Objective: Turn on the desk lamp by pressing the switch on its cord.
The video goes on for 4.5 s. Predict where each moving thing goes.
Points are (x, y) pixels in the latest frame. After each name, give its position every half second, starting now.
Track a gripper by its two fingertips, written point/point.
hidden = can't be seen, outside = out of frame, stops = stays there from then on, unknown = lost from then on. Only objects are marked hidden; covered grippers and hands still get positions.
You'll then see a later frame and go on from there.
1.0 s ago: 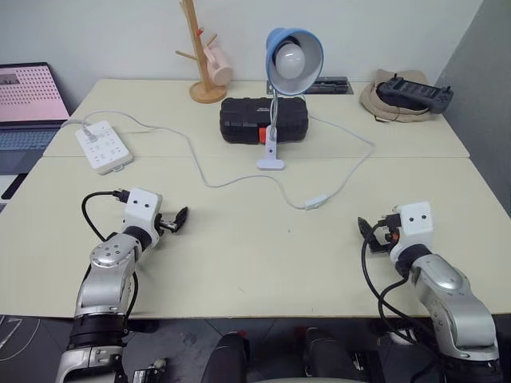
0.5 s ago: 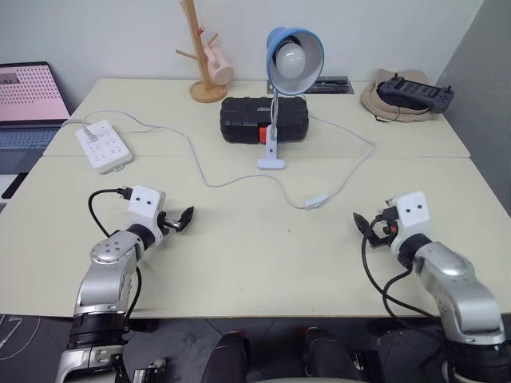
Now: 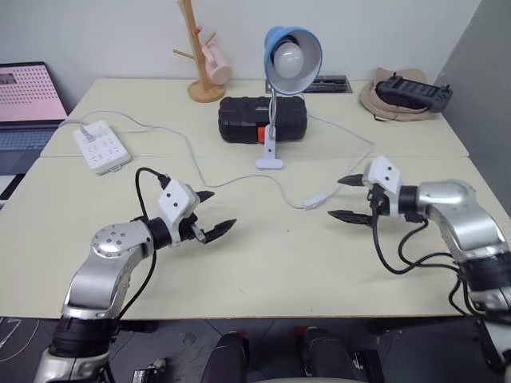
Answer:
white inline cord switch: (316, 202) (316, 202) (317, 201) (313, 199) (315, 184) (316, 175) (318, 175) (321, 174) (318, 174) (314, 174)
left gripper: (236, 219)/(215, 193) (244, 243)/(224, 212) (244, 244)/(225, 213) (251, 235)/(235, 207) (281, 206)/(274, 194) (304, 181)/(302, 178) (314, 174)/(312, 172) (323, 167)/(321, 165) (313, 170)/(311, 169) (300, 175)/(298, 173)
right gripper: (327, 212)/(337, 181) (318, 211)/(319, 181) (323, 214)/(323, 195) (322, 206)/(323, 198) (321, 197)/(323, 192) (322, 192)/(324, 189) (323, 192)/(325, 190) (324, 192)/(327, 190) (321, 192)/(323, 190) (317, 191)/(319, 189)

